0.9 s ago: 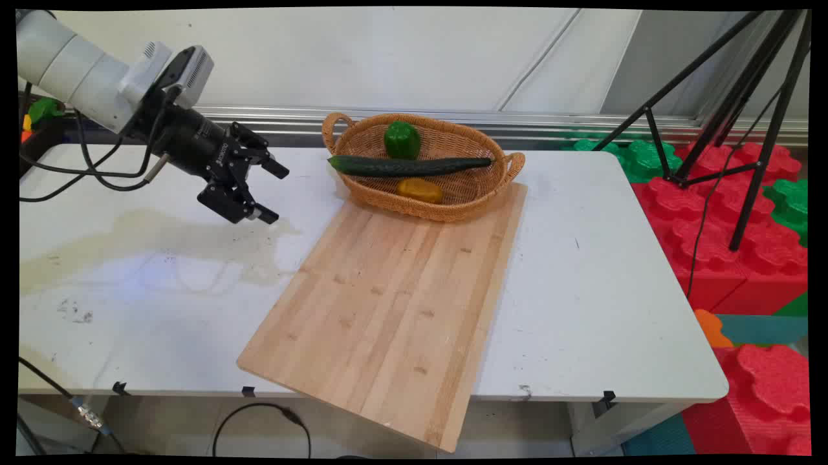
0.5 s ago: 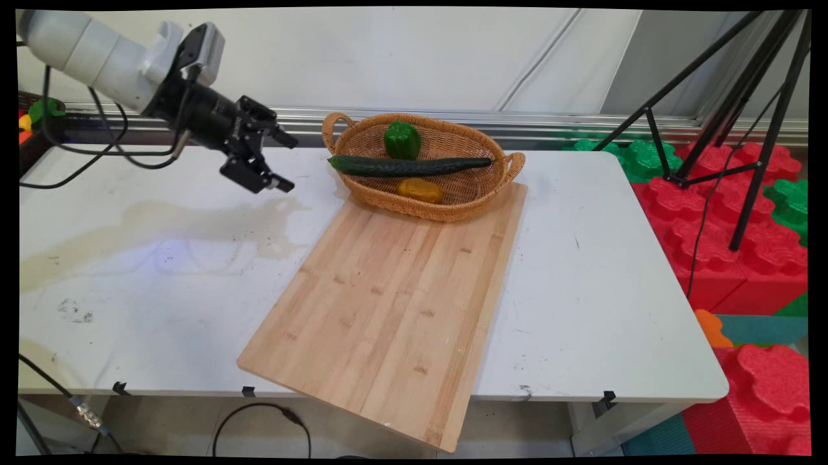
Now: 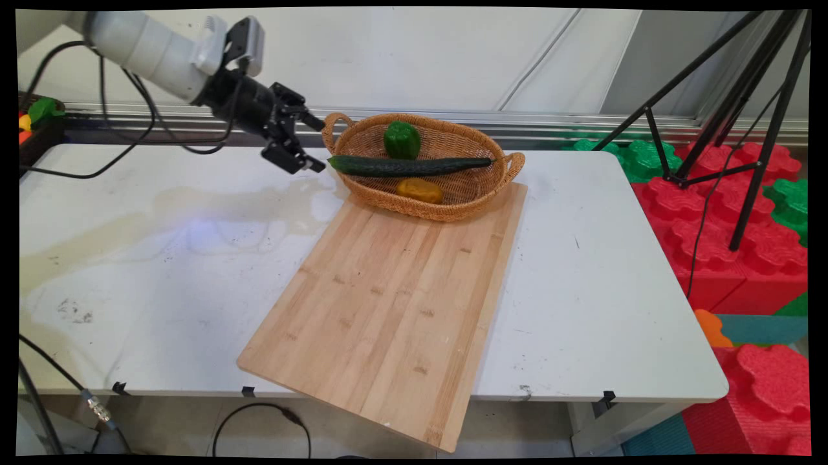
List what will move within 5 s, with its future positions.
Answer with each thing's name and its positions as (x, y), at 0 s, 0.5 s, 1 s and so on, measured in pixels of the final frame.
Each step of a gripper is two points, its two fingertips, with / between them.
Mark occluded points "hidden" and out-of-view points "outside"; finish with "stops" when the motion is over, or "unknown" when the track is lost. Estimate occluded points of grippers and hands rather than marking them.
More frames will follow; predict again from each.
long dark green cucumber: (408, 167) (408, 167) (408, 167) (408, 167) (408, 164) (405, 163) (398, 153) (385, 139) (367, 138) (351, 168) (345, 203)
black robot gripper: (322, 168)/(322, 127) (346, 167)/(354, 130) (359, 171)/(365, 136) (370, 177)/(376, 143) (378, 172)/(383, 152) (374, 169)/(379, 151) (364, 158)/(369, 140) (348, 144)/(355, 127) (326, 144)/(332, 125) (307, 174)/(317, 154) (304, 211)/(314, 190)

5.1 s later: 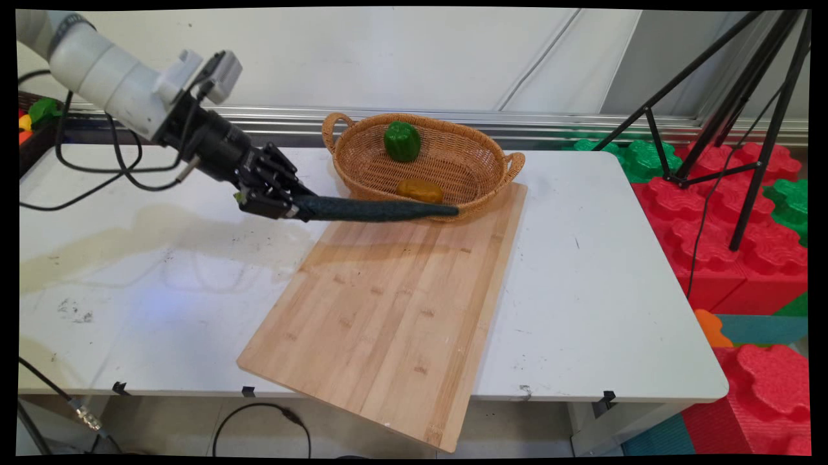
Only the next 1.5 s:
long dark green cucumber: (344, 208) (354, 233) (369, 256) (381, 258)
black robot gripper: (304, 216)/(314, 195) (319, 242)/(327, 221) (338, 266)/(344, 247) (355, 273)/(354, 247)

